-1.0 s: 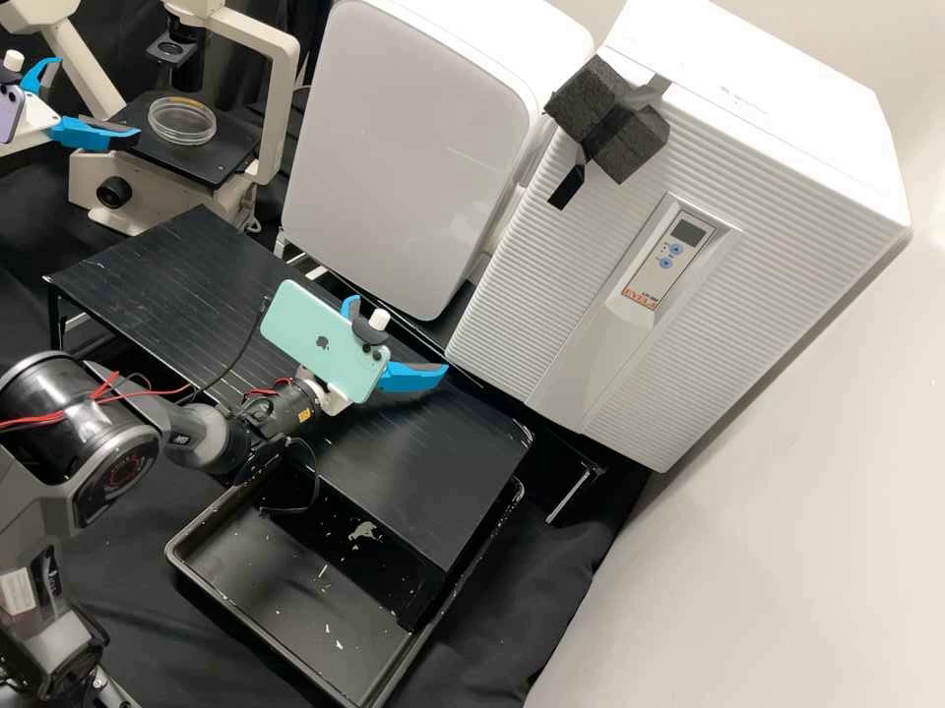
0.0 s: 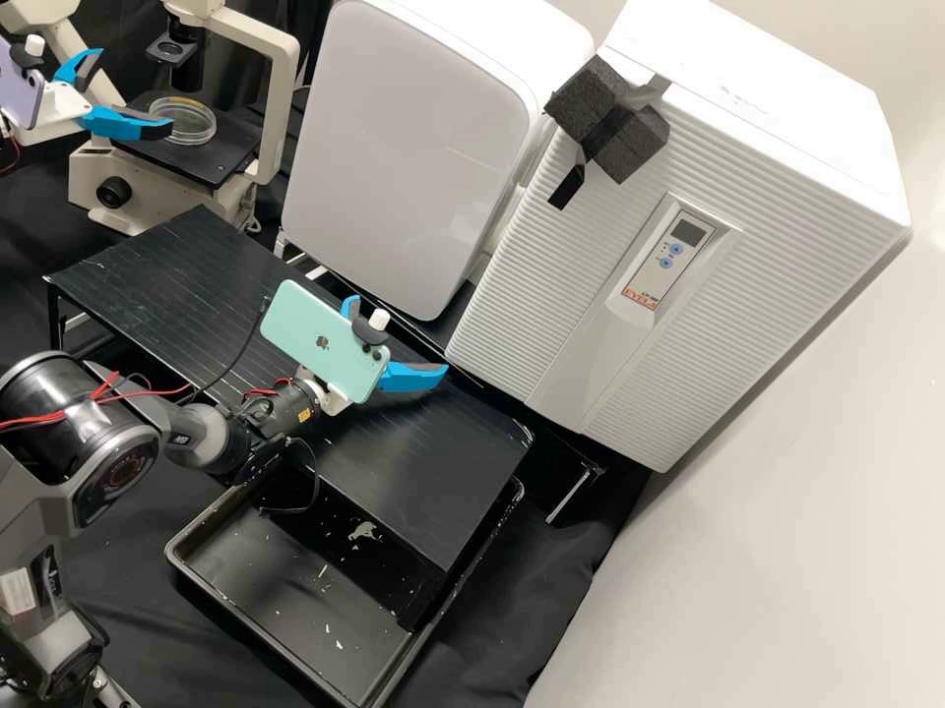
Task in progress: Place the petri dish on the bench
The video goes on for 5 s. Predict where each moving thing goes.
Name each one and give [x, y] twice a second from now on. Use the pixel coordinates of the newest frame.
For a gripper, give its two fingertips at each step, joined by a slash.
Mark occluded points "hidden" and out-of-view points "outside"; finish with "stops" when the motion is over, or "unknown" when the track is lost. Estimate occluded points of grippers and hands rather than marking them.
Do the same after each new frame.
clear petri dish: [182, 120] [182, 120] [182, 120] [182, 120] [182, 120] [181, 118] [181, 116] [179, 115] [168, 132] [180, 154] [223, 248]
left gripper: [174, 124]/[103, 50] [207, 149]/[145, 78] [214, 147]/[151, 80] [215, 146]/[153, 83] [219, 145]/[157, 84] [217, 141]/[161, 85] [214, 136]/[165, 86] [210, 133]/[167, 87] [196, 153]/[156, 100] [203, 179]/[175, 119] [237, 278]/[233, 211]

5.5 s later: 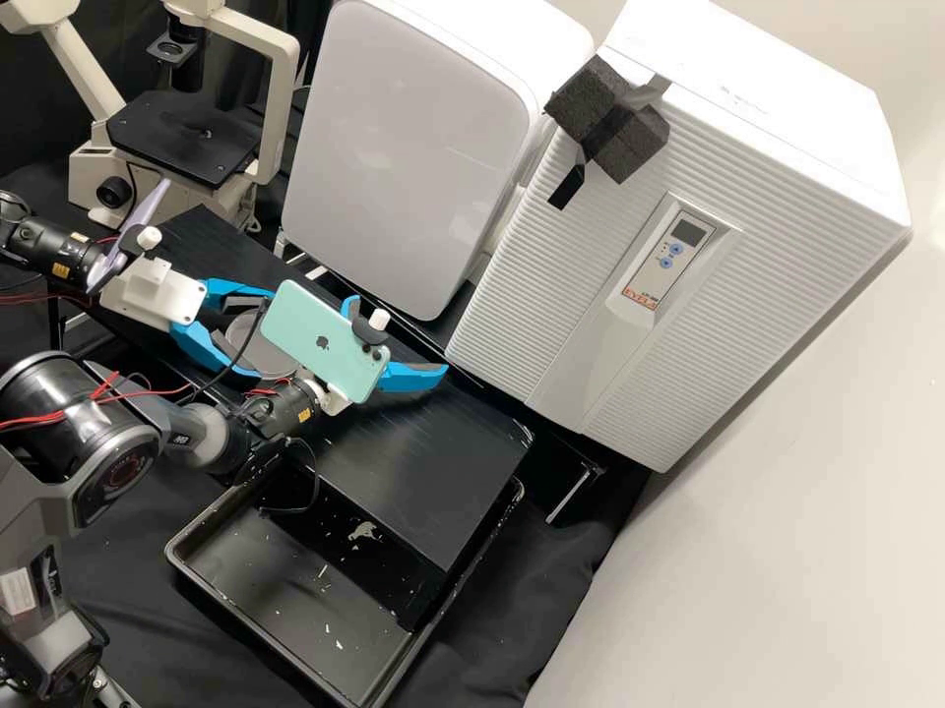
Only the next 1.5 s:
left gripper: [270, 378]/[291, 302] [285, 373]/[303, 304] [288, 371]/[306, 303] [271, 363]/[294, 286]

